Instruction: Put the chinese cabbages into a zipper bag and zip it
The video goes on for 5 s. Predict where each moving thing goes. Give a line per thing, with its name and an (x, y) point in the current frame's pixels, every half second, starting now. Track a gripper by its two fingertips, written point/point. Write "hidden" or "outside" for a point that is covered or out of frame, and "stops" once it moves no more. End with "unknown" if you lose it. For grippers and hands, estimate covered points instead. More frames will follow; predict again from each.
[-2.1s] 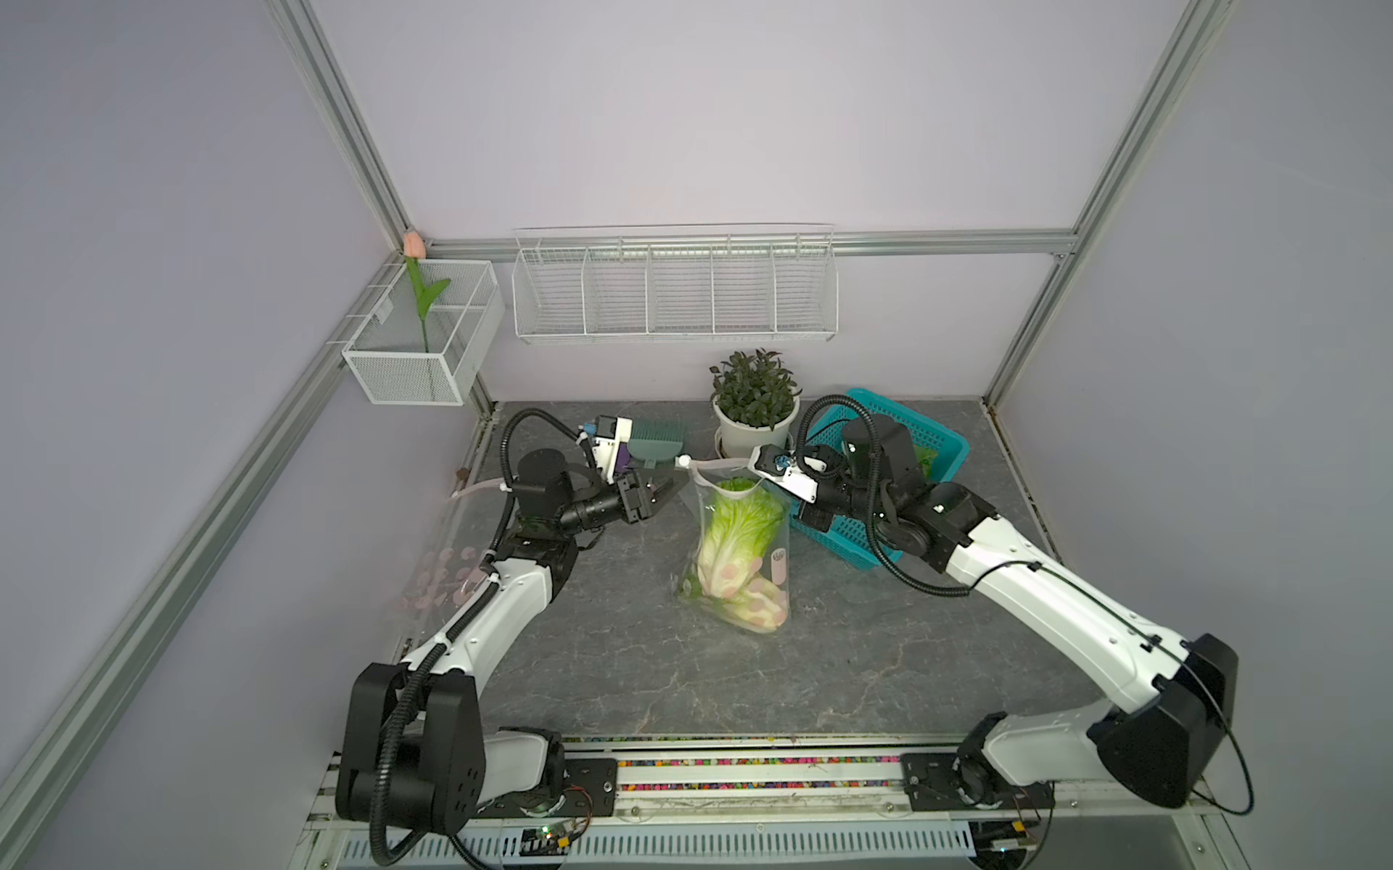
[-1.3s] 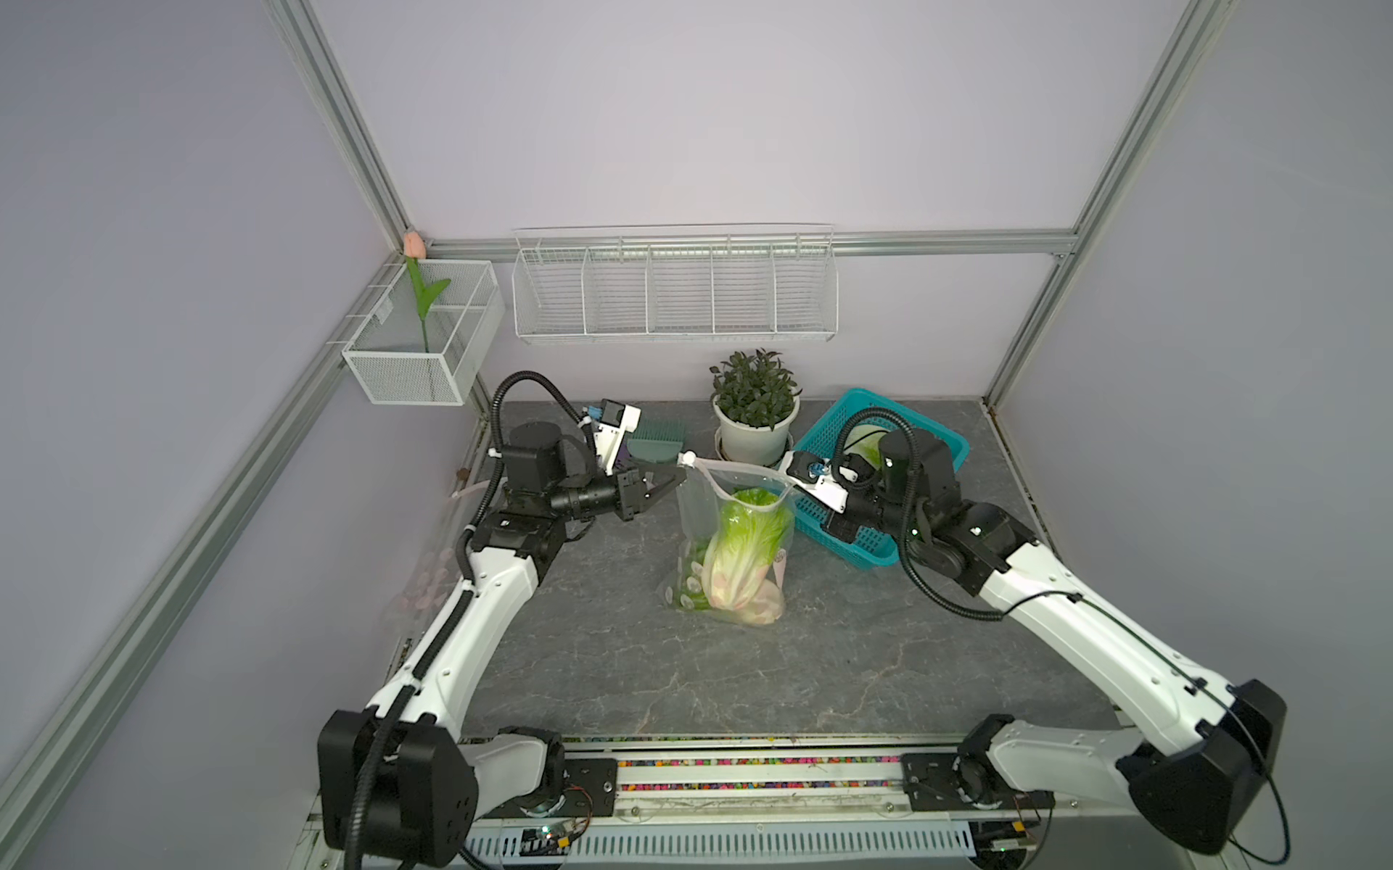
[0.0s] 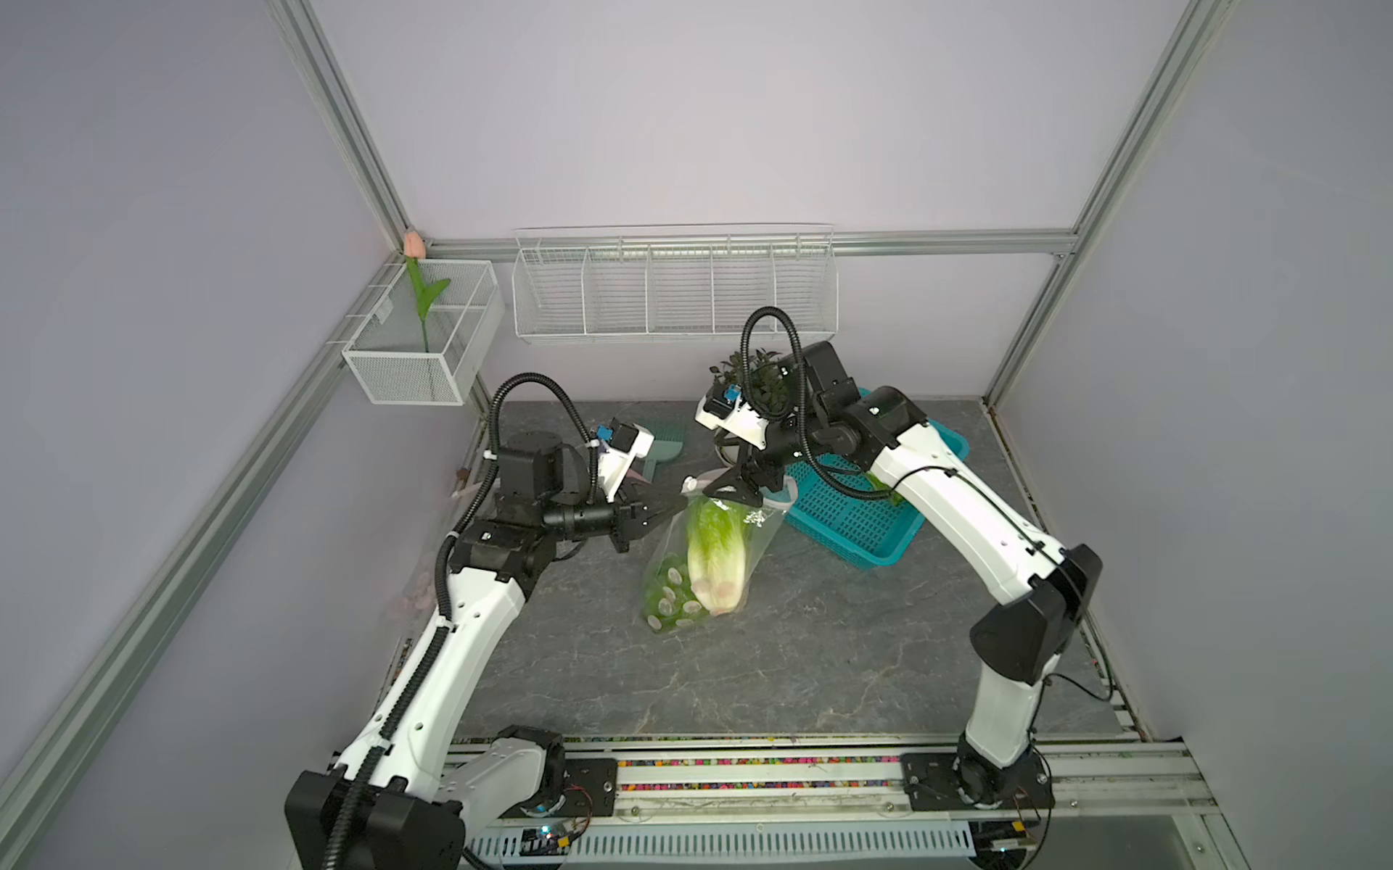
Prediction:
robot's left gripper: (684, 501)/(685, 502) (679, 496)/(679, 497) (659, 486)/(668, 492) (660, 464)/(680, 482) (682, 463)/(688, 474) (686, 474)/(687, 475) (684, 471)/(684, 472) (680, 479)/(681, 480) stops
robot's right gripper: (706, 493)/(716, 445) (692, 506)/(692, 488) (699, 503)/(699, 501) (698, 500)/(698, 499) (697, 505)/(698, 503) (697, 507)/(699, 501) (697, 463)/(705, 431) (679, 473)/(680, 455) (680, 479)/(680, 469) stops

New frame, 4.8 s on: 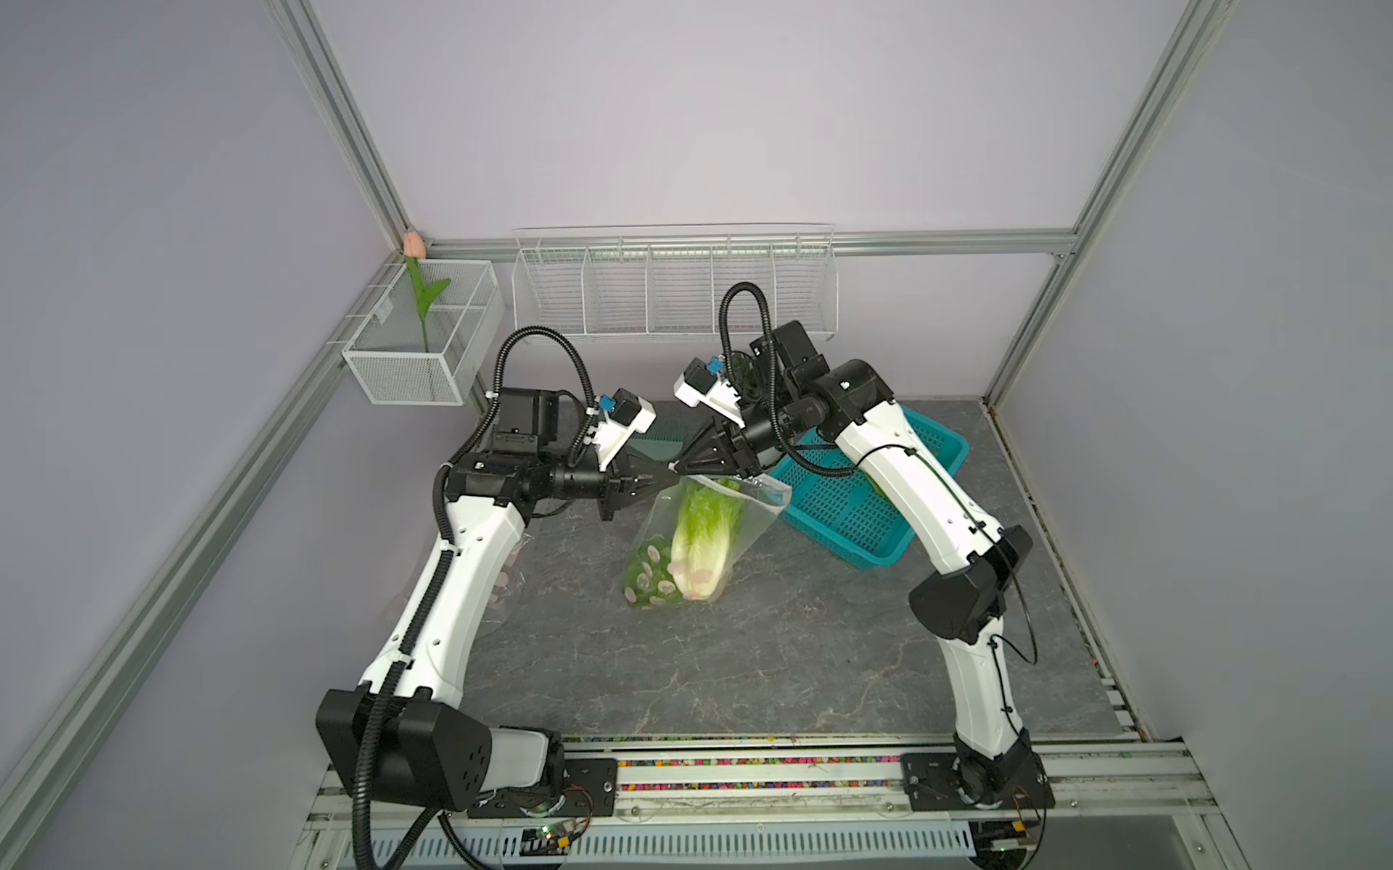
zipper bag with green dots: (696, 537) (699, 535) (703, 524) (705, 524) (701, 515) (677, 487) (657, 481) stops
chinese cabbage: (703, 539) (703, 542) (703, 535) (707, 537) (701, 531) (686, 494) (659, 463) stops
chinese cabbage: (668, 572) (677, 568) (692, 559) (699, 559) (692, 552) (683, 542) (679, 529) stops
zipper bag with pink dots: (453, 565) (453, 565) (453, 565) (453, 565) (453, 565) (474, 563) (474, 563) (484, 557) (488, 555) (488, 555) (522, 549)
robot's left gripper: (677, 476)/(677, 477) (667, 474)/(668, 475) (650, 464)/(651, 465) (643, 461)/(644, 462) (636, 456)/(637, 457) (608, 424)/(609, 424) (592, 443)/(608, 440) (503, 509)/(541, 498) (491, 553)/(537, 544) (526, 556)/(533, 555) (524, 492)/(525, 492)
robot's right gripper: (679, 470)/(678, 466) (686, 474)/(687, 471) (724, 481)/(725, 478) (773, 494)/(775, 490) (792, 500)/(794, 496) (767, 484)/(790, 466) (657, 487)/(686, 471) (662, 503)/(689, 489) (681, 504)/(709, 489) (694, 522)/(720, 508) (727, 505)/(753, 495)

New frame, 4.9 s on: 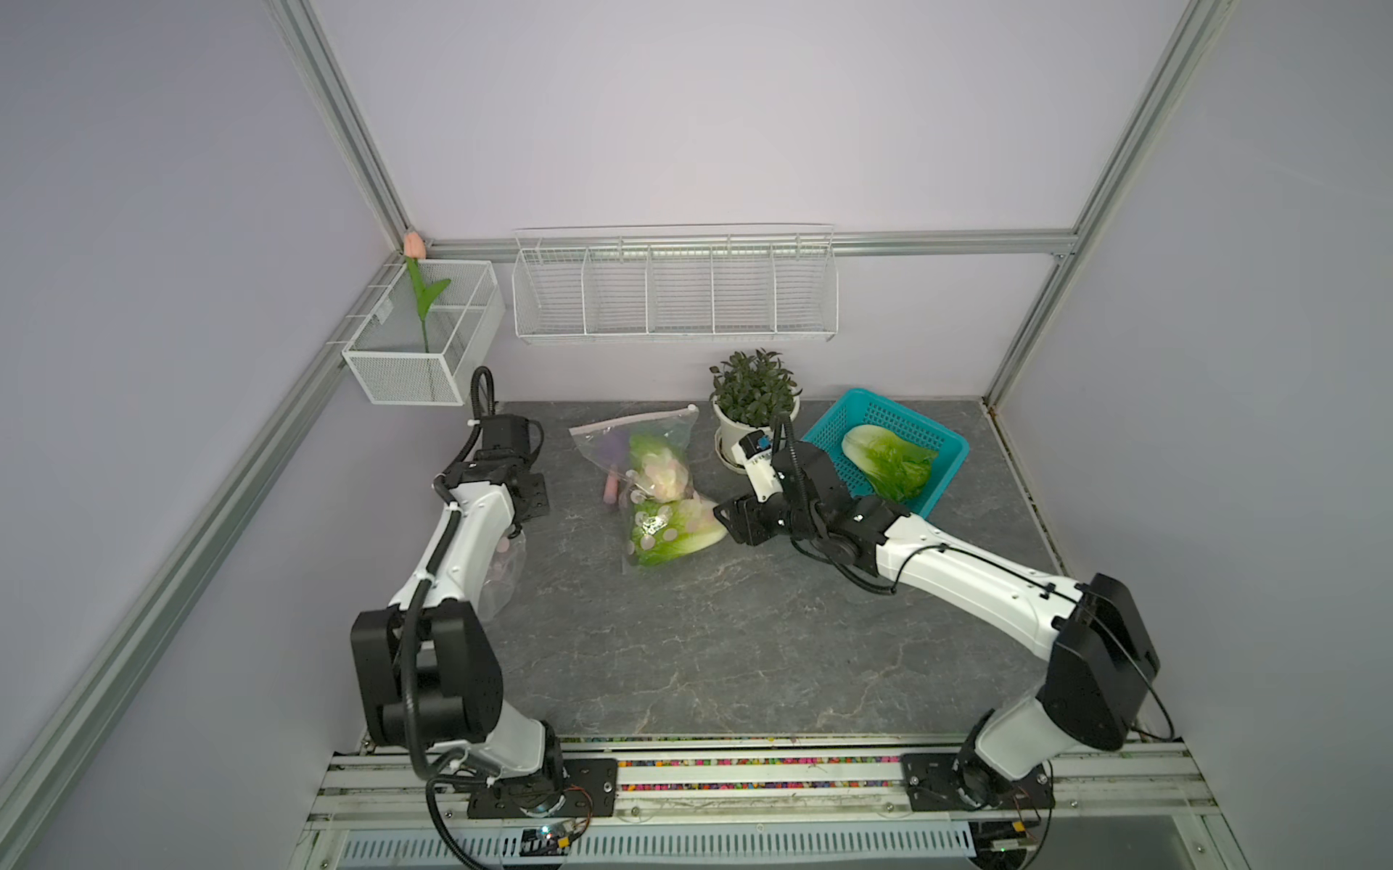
zipper bag with pink dots: (488, 559) (657, 507) (753, 552) (762, 552) (766, 552) (781, 513) (746, 490) (717, 492) (709, 493) (716, 497) (751, 513)
robot's left gripper: (515, 509)/(516, 508) (654, 441)/(656, 441) (768, 565)/(769, 566) (785, 584)/(786, 585) (786, 590)/(786, 591) (756, 554)/(781, 577) (694, 491)/(731, 494) (663, 496)/(688, 475) (674, 510)/(687, 496) (690, 492)/(691, 491) (709, 492)/(710, 492)
robot's right gripper: (715, 511)/(741, 500) (779, 493)/(806, 487) (845, 484)/(874, 492) (830, 491)/(859, 502) (794, 503)/(817, 510) (811, 477)/(813, 477) (782, 477)/(783, 475) (730, 541)/(731, 539) (723, 541)/(727, 537) (717, 547)/(725, 539) (732, 511)/(754, 499)

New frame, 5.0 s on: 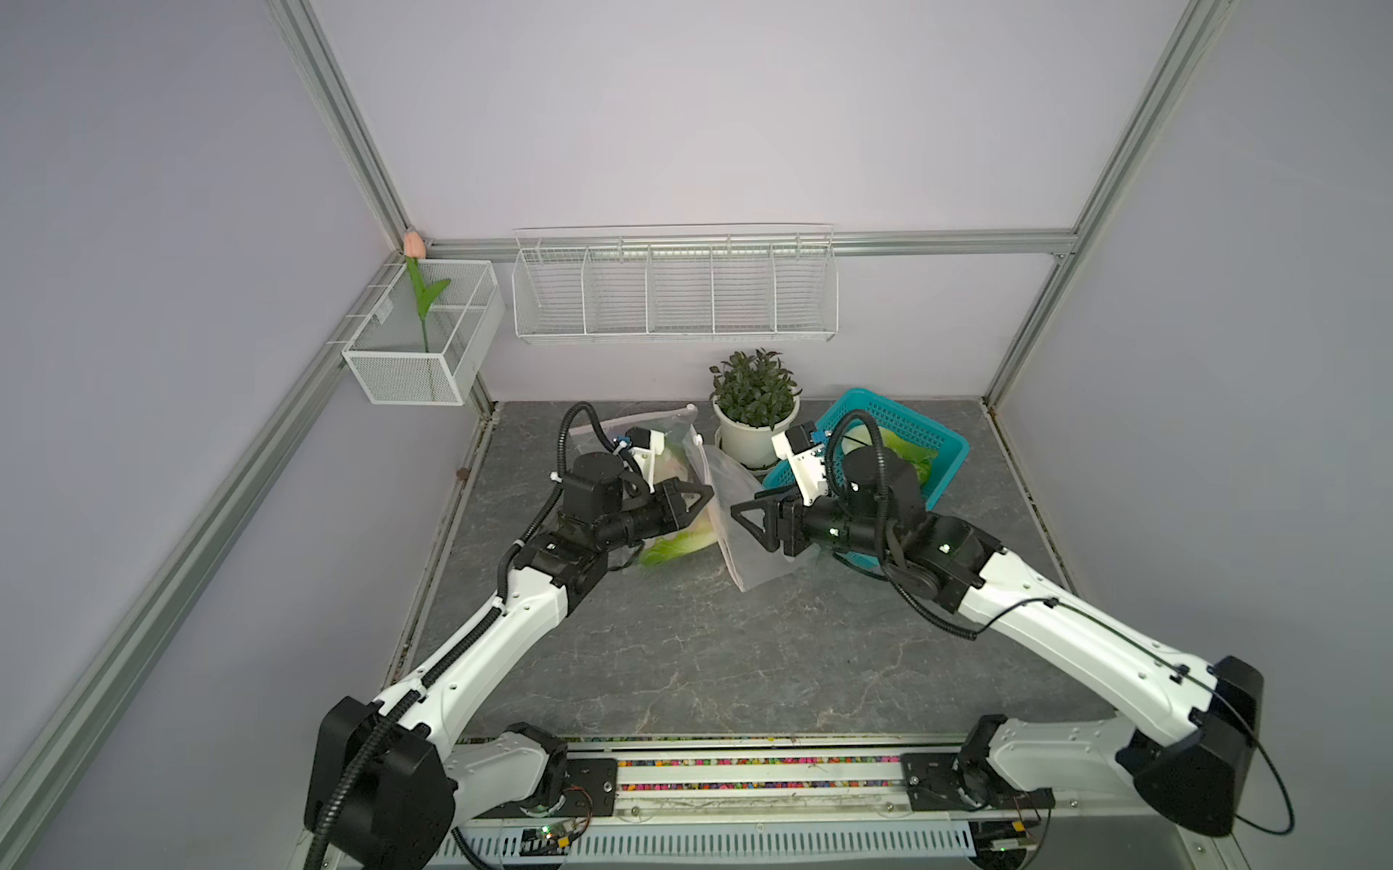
chinese cabbage: (888, 459) (888, 459) (888, 459) (888, 459) (888, 459) (888, 459) (888, 459) (886, 461) (891, 451) (833, 441) (800, 496)
zipper bag with pink dots: (751, 513) (749, 518) (751, 515) (729, 507) (707, 498) (686, 489) (696, 499) stops
robot's left gripper: (709, 492)/(710, 492) (717, 498)/(718, 497) (707, 502)/(714, 500) (696, 518)/(712, 514) (690, 461)/(692, 460) (702, 452)/(703, 452) (741, 477)/(743, 477) (748, 468)/(749, 468) (744, 475)/(745, 475) (737, 474)/(739, 474) (728, 472)/(729, 472)
robot's right gripper: (732, 511)/(754, 500) (722, 541)/(740, 534) (733, 536)/(734, 536) (730, 526)/(731, 526) (758, 491)/(759, 491) (764, 498)/(765, 499) (861, 468)/(901, 485) (876, 463)/(916, 483) (878, 463)/(886, 467) (834, 447)/(838, 446) (794, 535)/(796, 534)

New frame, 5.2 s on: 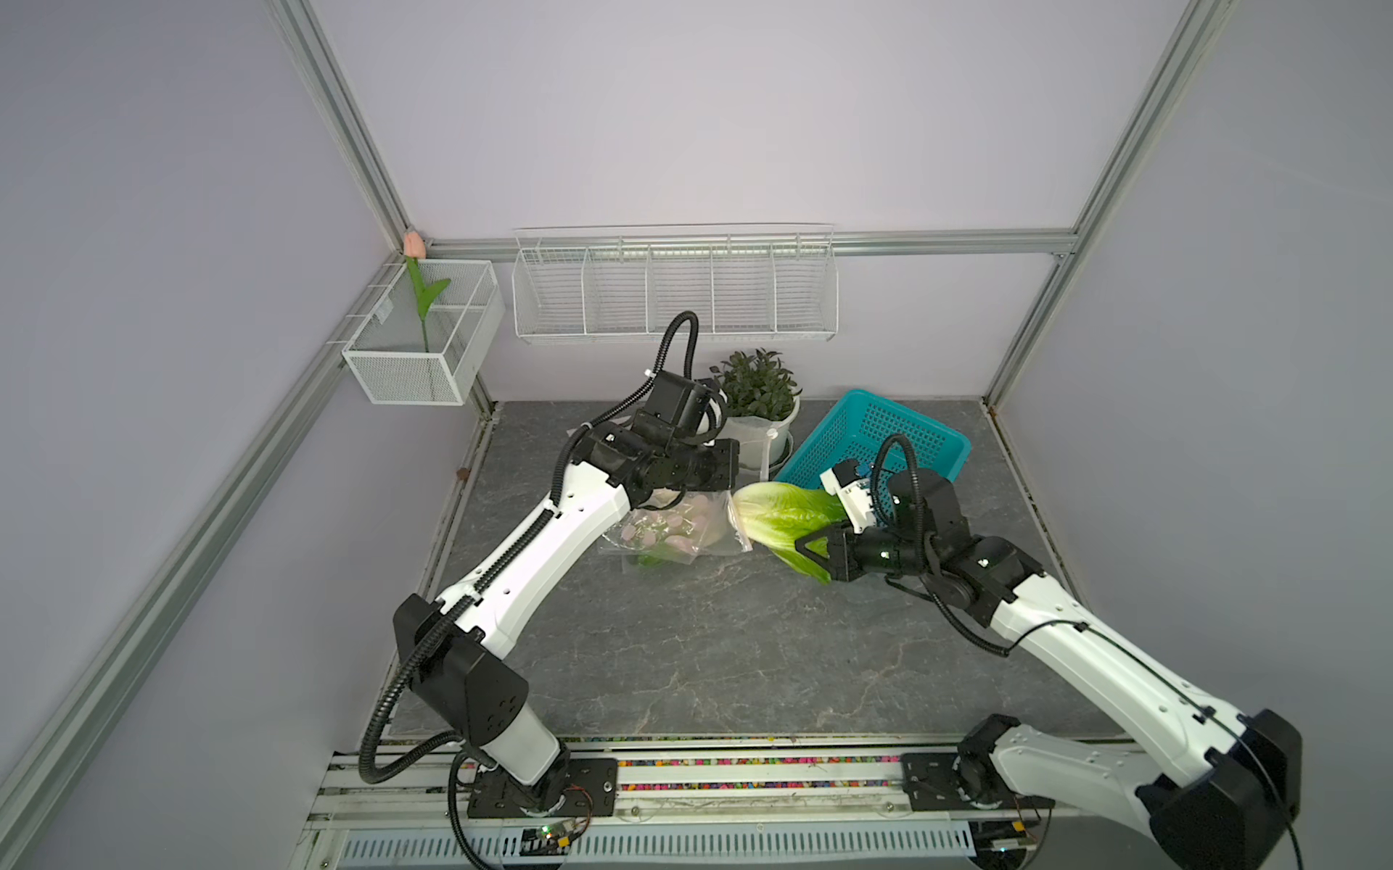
chinese cabbage: (790, 524) (790, 515) (792, 508) (784, 515) (782, 518) (774, 503) (770, 503) (766, 507) (772, 518) (785, 533) (787, 544)
zipper bag with pink dots: (690, 498) (707, 482) (706, 492) (704, 525) (716, 532) (721, 545) (718, 553) (712, 559) (734, 552) (776, 537) (788, 530)
robot's left gripper: (736, 471)/(738, 471) (777, 497)/(778, 497) (798, 506)/(799, 507) (806, 485)/(807, 485) (783, 479)/(784, 479) (777, 463)/(778, 463) (778, 467)/(779, 466) (779, 468)/(779, 467) (778, 469)/(779, 469) (755, 476)/(756, 475) (782, 480)/(783, 480)
robot's right gripper: (796, 546)/(798, 545) (807, 526)/(809, 527) (787, 505)/(789, 507) (782, 525)/(785, 525) (763, 519)/(785, 515) (853, 518)/(865, 523) (816, 517)/(828, 525) (800, 508)/(808, 516) (788, 522)/(792, 526) (825, 483)/(827, 484) (802, 487)/(815, 485)

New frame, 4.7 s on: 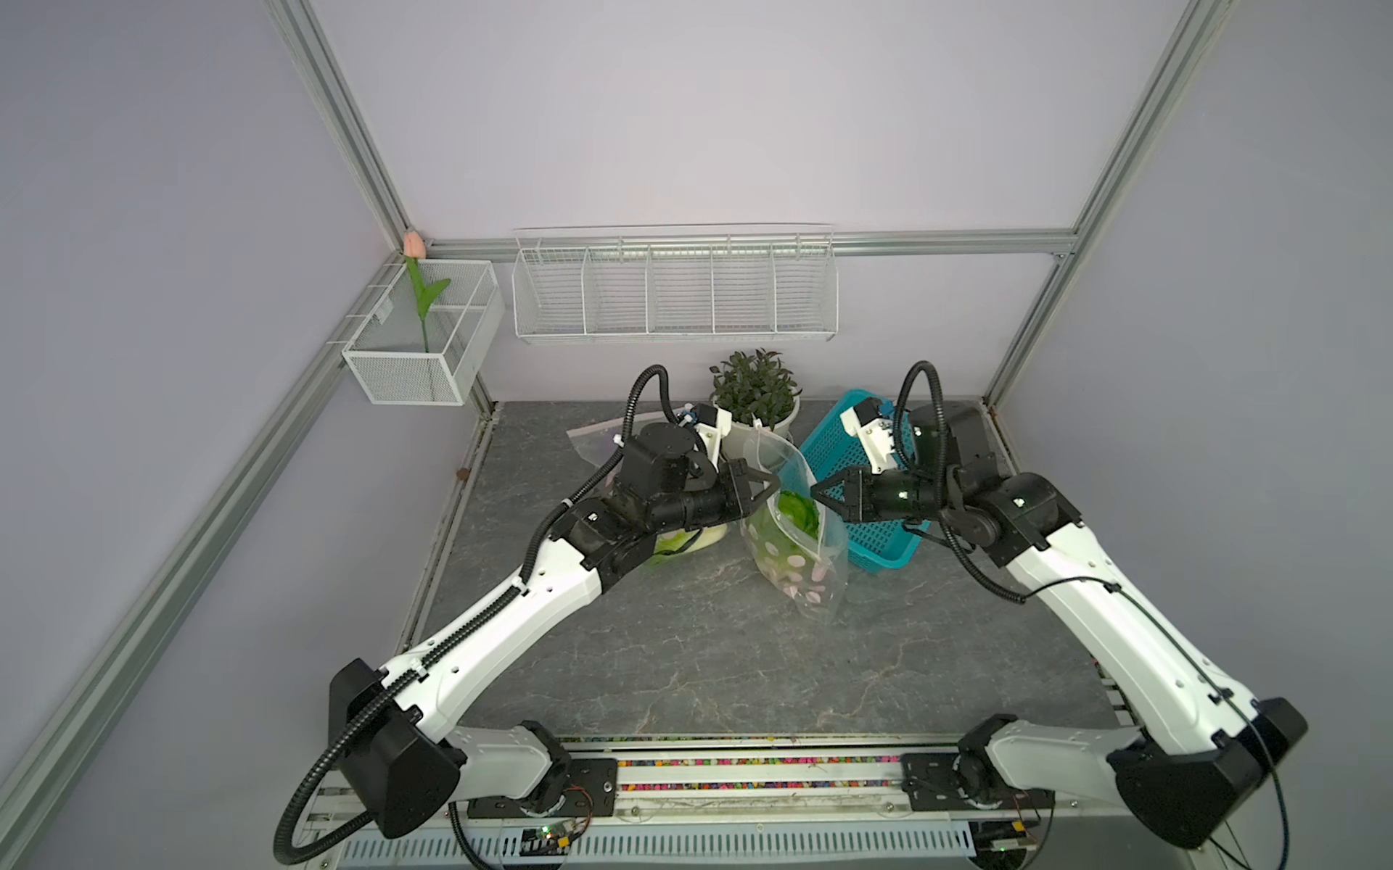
robot's left gripper: (775, 483)/(777, 482) (780, 472)/(781, 471) (787, 461)/(788, 460) (663, 411)/(685, 404) (681, 432)/(698, 435) (697, 447)/(706, 460) (707, 453)/(707, 454) (723, 473)/(723, 474) stops
robot's right gripper: (812, 491)/(813, 491) (803, 499)/(834, 492) (805, 530)/(840, 512) (834, 480)/(836, 479) (814, 474)/(816, 473) (817, 471)/(818, 470) (818, 466)/(820, 464) (755, 429)/(772, 406) (715, 463)/(723, 449) (727, 469)/(738, 451) (719, 471)/(726, 460)

